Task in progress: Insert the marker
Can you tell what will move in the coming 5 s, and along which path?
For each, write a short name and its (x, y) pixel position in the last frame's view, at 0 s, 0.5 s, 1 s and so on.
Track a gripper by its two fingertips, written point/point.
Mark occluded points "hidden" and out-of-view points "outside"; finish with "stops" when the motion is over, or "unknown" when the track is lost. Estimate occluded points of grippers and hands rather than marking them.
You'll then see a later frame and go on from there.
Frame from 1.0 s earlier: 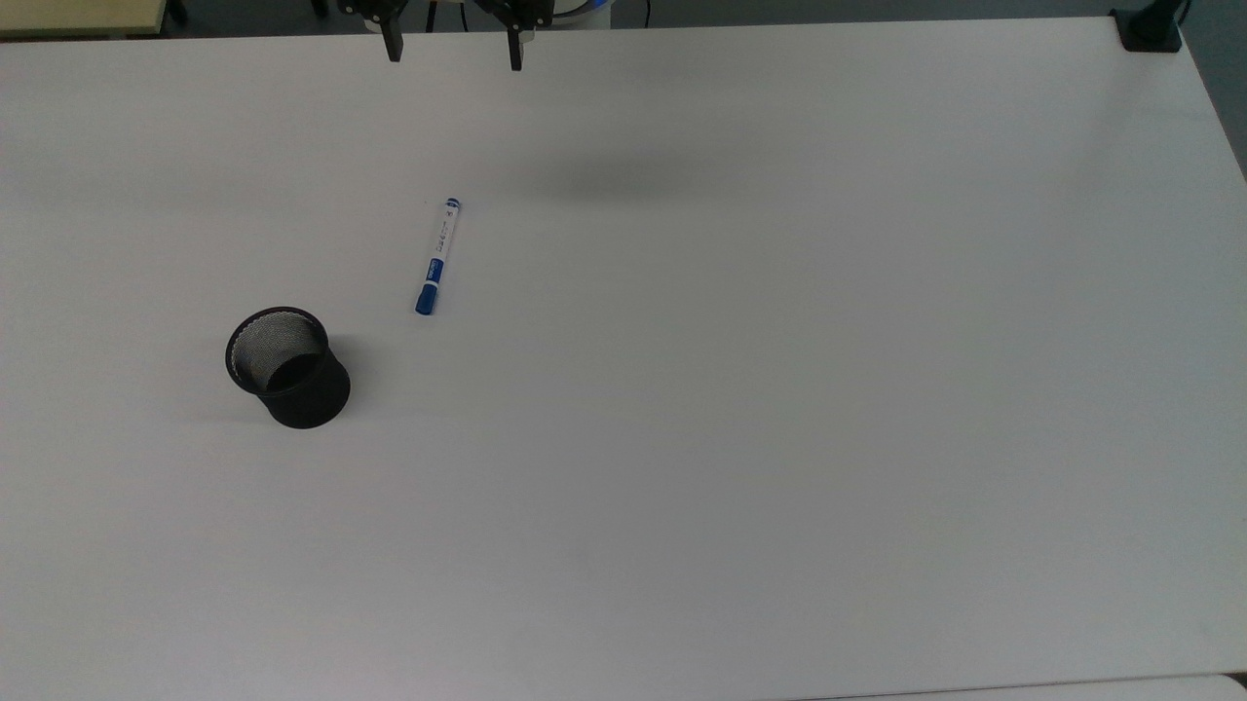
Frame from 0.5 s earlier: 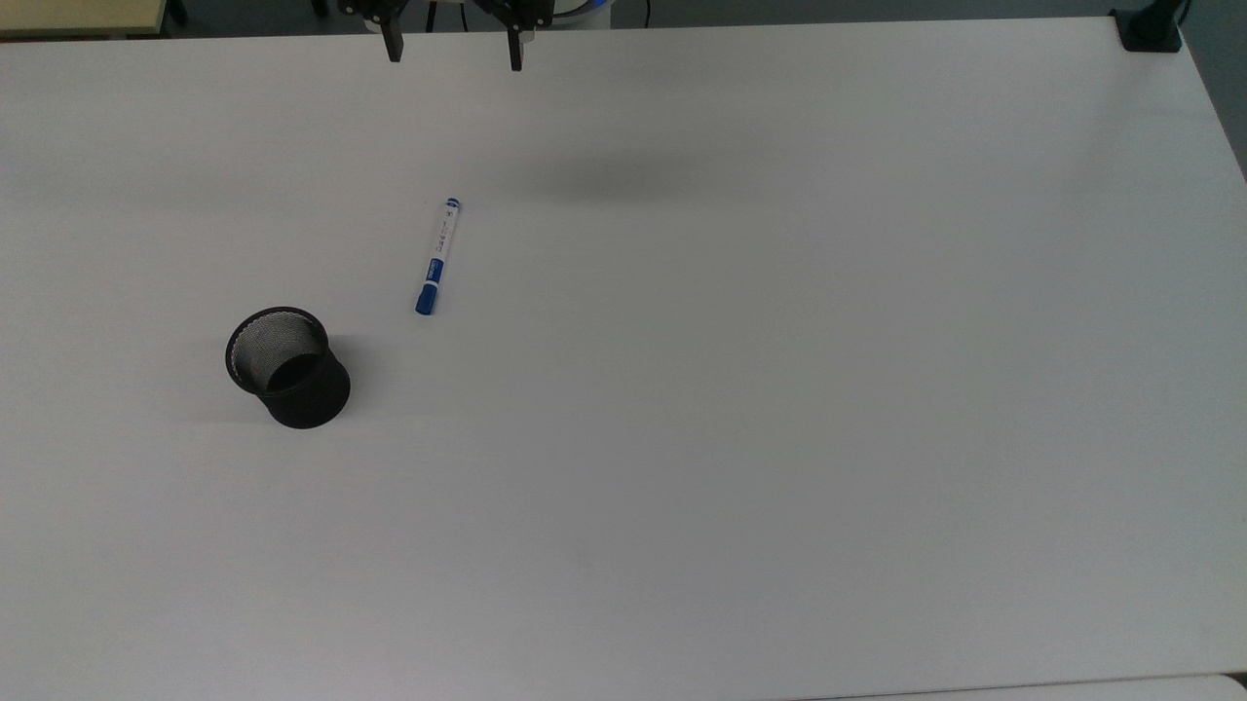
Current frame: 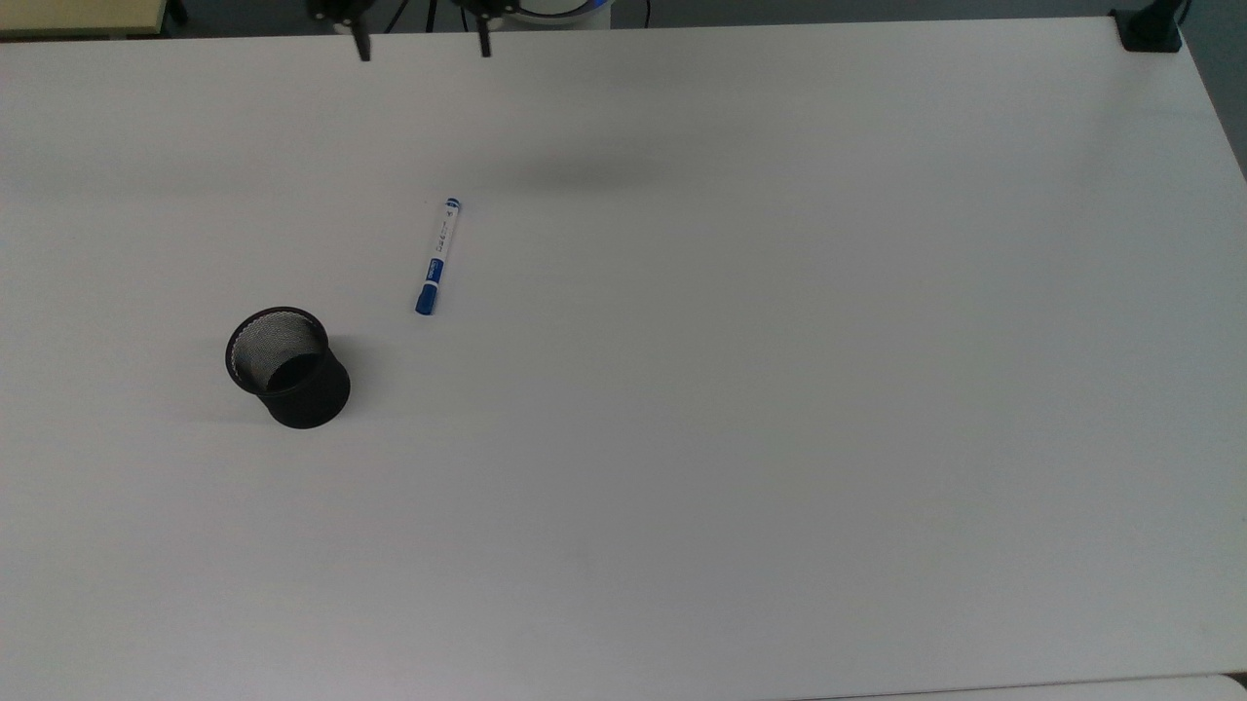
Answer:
blue and white marker: (438, 257) (438, 257) (438, 257) (438, 257) (429, 263) (355, 261) (271, 294) (249, 359) (259, 373) (279, 372) (279, 372)
gripper: (371, 56)/(480, 53) (325, 125)/(424, 121) (359, 238)/(445, 248) (369, 274)/(436, 290) (422, 301)/(441, 305) (315, 272)/(331, 277) (226, 308)/(243, 313) (202, 373)/(218, 378) (210, 393)/(234, 401) (157, 345)/(254, 374) (233, 172)/(331, 206)

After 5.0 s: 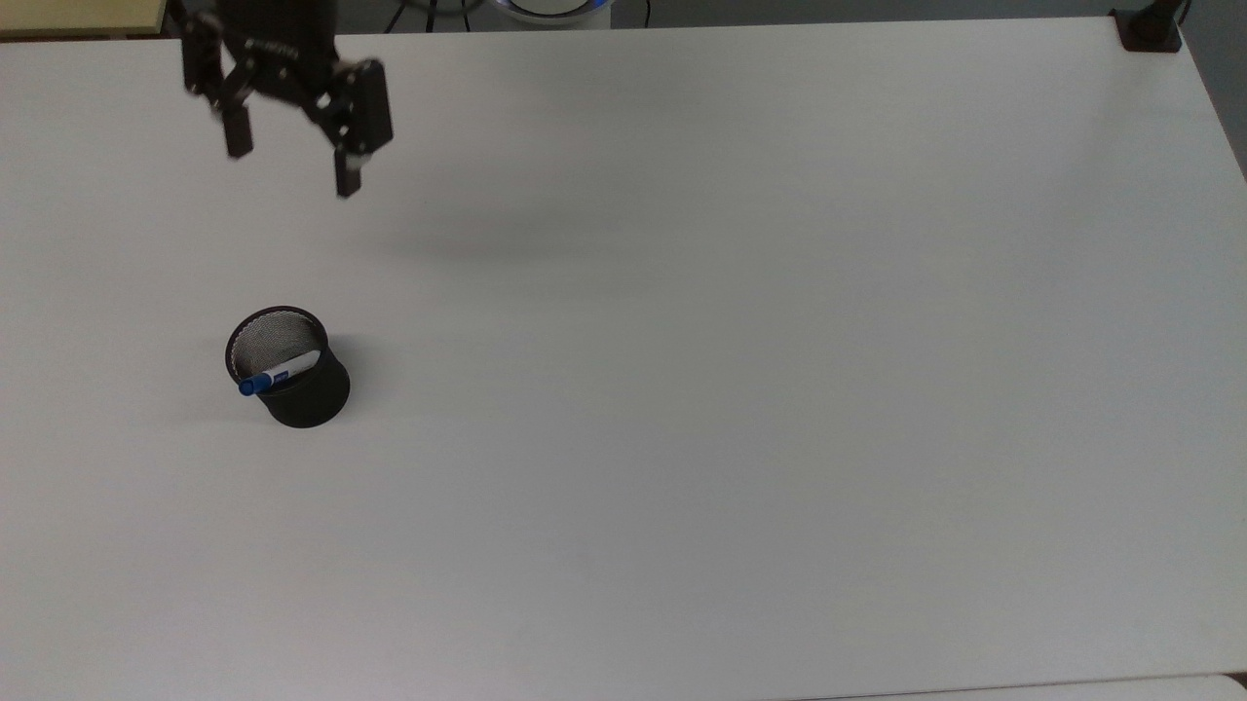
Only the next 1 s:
gripper: (240, 161)/(337, 196) (340, 44)/(437, 78) (382, 68)/(493, 77)

